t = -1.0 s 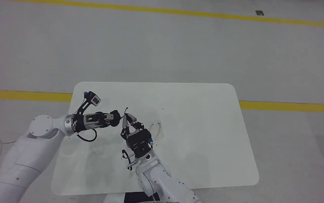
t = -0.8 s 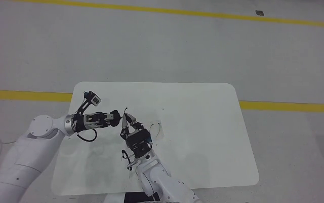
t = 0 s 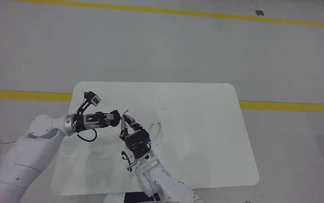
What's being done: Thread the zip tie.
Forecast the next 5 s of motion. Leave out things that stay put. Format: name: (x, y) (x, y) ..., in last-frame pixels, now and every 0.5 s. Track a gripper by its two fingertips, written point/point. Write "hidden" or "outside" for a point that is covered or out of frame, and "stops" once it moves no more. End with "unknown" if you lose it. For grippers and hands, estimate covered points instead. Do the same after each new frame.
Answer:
black zip tie: (124, 115) (123, 115) (121, 114) (117, 109) (114, 105) stops
robot's left gripper: (120, 116)/(120, 116) (120, 116)/(120, 116) (120, 114)/(120, 113) (114, 109)/(113, 109) stops
robot's right gripper: (123, 115)/(124, 114) (111, 133)/(143, 115) (110, 135)/(144, 114) (112, 138)/(142, 114) (113, 135)/(143, 111) (114, 134)/(144, 110) (114, 131)/(144, 107) (109, 125)/(131, 105) (113, 118)/(124, 108) (114, 116)/(122, 109) (117, 113)/(118, 112)

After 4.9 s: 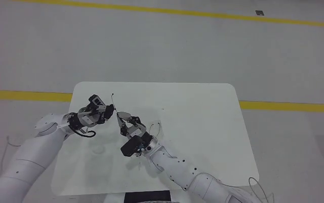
black zip tie: (114, 105) (115, 106) (118, 111) (123, 113) stops
robot's right gripper: (117, 113)/(118, 112) (118, 112)/(118, 112) (121, 112)/(122, 112) (126, 113)/(126, 113) (127, 113)/(127, 113) (128, 112)/(129, 112) (130, 112)/(130, 112) (144, 109)/(144, 108) (133, 116)/(157, 103) (147, 112)/(172, 98) (155, 109)/(176, 96)

